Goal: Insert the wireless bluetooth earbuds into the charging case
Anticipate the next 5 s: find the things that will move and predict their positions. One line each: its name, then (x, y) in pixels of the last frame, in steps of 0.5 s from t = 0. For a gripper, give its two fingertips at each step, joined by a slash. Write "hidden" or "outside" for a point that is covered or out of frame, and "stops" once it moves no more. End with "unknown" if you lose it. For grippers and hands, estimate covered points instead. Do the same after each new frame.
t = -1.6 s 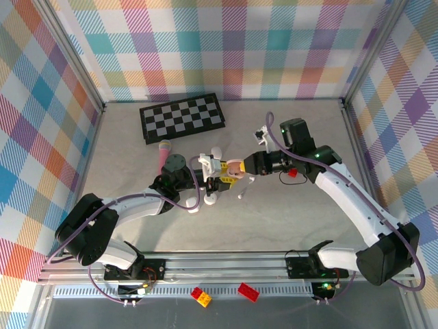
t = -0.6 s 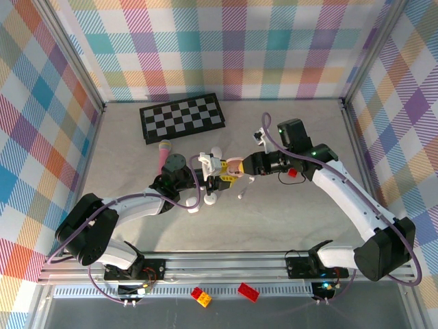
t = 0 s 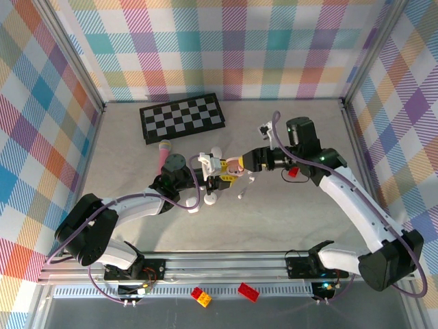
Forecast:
pink earbud charging case: (234, 167) (235, 167) (235, 165) (234, 159) (243, 155) (263, 165) (268, 167) stops
robot's left gripper: (235, 169)/(237, 177) (235, 168)/(237, 176) (234, 164)/(237, 172) (235, 157)/(237, 166) (231, 152)/(239, 172) (216, 162)/(228, 185) (204, 173)/(219, 192) (195, 176)/(212, 192) (176, 188)/(200, 188) (177, 197)/(196, 192) (183, 202)/(199, 199)
robot's right gripper: (239, 161)/(249, 158) (236, 164)/(242, 161) (247, 156)/(253, 160) (235, 157)/(238, 162) (240, 155)/(241, 157) (267, 161)/(270, 164) (267, 163)/(271, 167) (270, 156)/(282, 166) (275, 160)/(288, 168) stops

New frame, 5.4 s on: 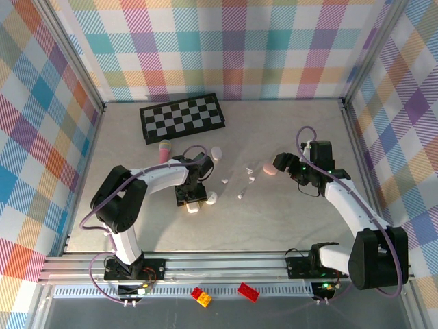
white rectangular charging case: (192, 205) (192, 202) (206, 167) (213, 156) (215, 155) (217, 156) (233, 154) (232, 183) (231, 211) (230, 222) (231, 222)
robot's left gripper: (185, 204)/(200, 201) (187, 200)/(197, 197) (201, 161)/(210, 155) (208, 153)/(215, 145) (209, 153)/(216, 146) (204, 157)/(221, 140) (198, 143)/(220, 147) (219, 164)/(229, 181) (207, 155)/(224, 167) (168, 153)/(186, 148) (166, 154)/(184, 149)
robot's right gripper: (275, 162)/(289, 171) (275, 161)/(289, 168) (249, 174)/(261, 170) (222, 163)/(231, 157) (218, 156)/(220, 155) (221, 156)/(223, 155) (241, 157)/(242, 156) (244, 171)/(246, 168) (243, 183)/(252, 175) (226, 227)/(231, 207) (225, 228)/(226, 211)

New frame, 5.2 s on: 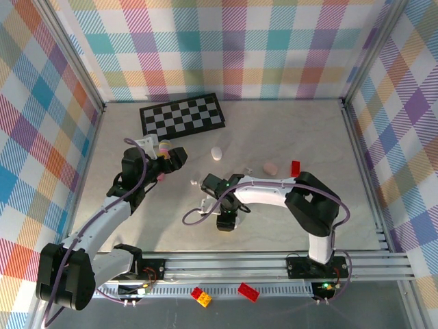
white rectangular charging case: (231, 222) (231, 221) (231, 219) (231, 219) (233, 215) (235, 190) (237, 158) hidden (170, 171) stops
robot's left gripper: (166, 154)/(184, 149) (166, 156)/(184, 151) (167, 156)/(185, 151) (167, 158)/(185, 154) (167, 159)/(185, 155) (179, 154)/(198, 155) (209, 151)/(226, 167) (194, 139)/(216, 151) (169, 150)/(191, 149) (165, 165)/(183, 164) (165, 167)/(181, 167)
robot's right gripper: (224, 227)/(225, 212) (224, 224)/(226, 210) (213, 214)/(228, 201) (221, 223)/(235, 212) (227, 219)/(234, 213) (230, 182)/(237, 181) (239, 145)/(242, 149) (241, 145)/(246, 152) (236, 152)/(246, 158) stops

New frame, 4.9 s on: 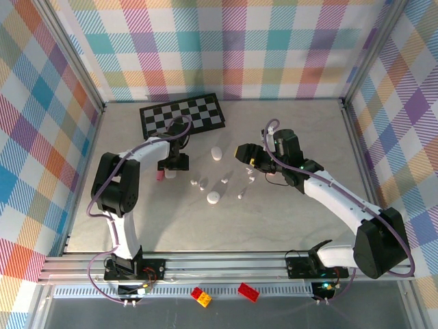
white rectangular charging case: (170, 171) (171, 172) (172, 173) (173, 173) (178, 161) (179, 158) (181, 158) (181, 158) (203, 156) (230, 164) (236, 172)
robot's left gripper: (166, 167)/(181, 168) (165, 168)/(181, 169) (167, 171)/(178, 171) (170, 170)/(179, 170) (174, 154)/(181, 149) (174, 155)/(180, 149) (174, 156)/(180, 150) (173, 157)/(180, 149) (182, 134)/(200, 133) (217, 151)/(224, 170) (234, 176)/(235, 189)
robot's right gripper: (235, 153)/(246, 158) (235, 154)/(246, 159) (234, 155)/(245, 160) (234, 155)/(245, 160) (214, 170)/(226, 164) (189, 172)/(199, 161) (176, 162)/(183, 156) (179, 161)/(181, 159) (204, 161)/(206, 158) (233, 169)/(234, 166) (240, 179)/(241, 175)

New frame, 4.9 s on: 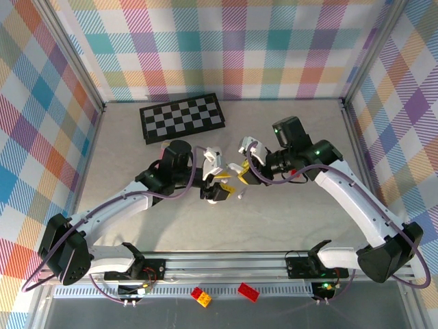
white rectangular charging case: (236, 170) (235, 178) (235, 178) (236, 178) (236, 178) (231, 178) (221, 170) (218, 164) stops
robot's left gripper: (234, 175)/(235, 190) (237, 176)/(237, 186) (237, 179)/(237, 186) (237, 182)/(237, 185) (238, 179)/(238, 183) (233, 182)/(234, 185) (217, 171)/(219, 174) stops
robot's right gripper: (239, 176)/(240, 172) (241, 184)/(242, 180) (241, 184)/(242, 180) (241, 184)/(242, 180) (243, 176)/(247, 166) (246, 173)/(255, 157) (255, 166)/(268, 168) (247, 169)/(258, 173) (242, 167)/(252, 172) (238, 162)/(247, 166) (240, 166)/(250, 167)

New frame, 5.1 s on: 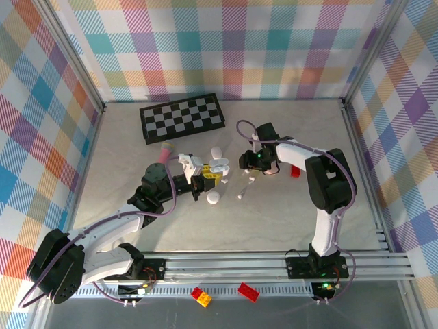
white earbud: (246, 171) (246, 172) (244, 173) (244, 174) (244, 175) (244, 175) (244, 176) (243, 176) (243, 177) (243, 180) (242, 181)
robot's right gripper: (241, 167)/(250, 168) (242, 169)/(249, 170) (243, 170)/(247, 171) (245, 170)/(248, 171) (242, 169)/(247, 170) (240, 171)/(245, 172) (240, 171)/(248, 172) (238, 169)/(246, 169) (238, 174)/(244, 173) (239, 177)/(245, 177) (241, 179)/(245, 179)

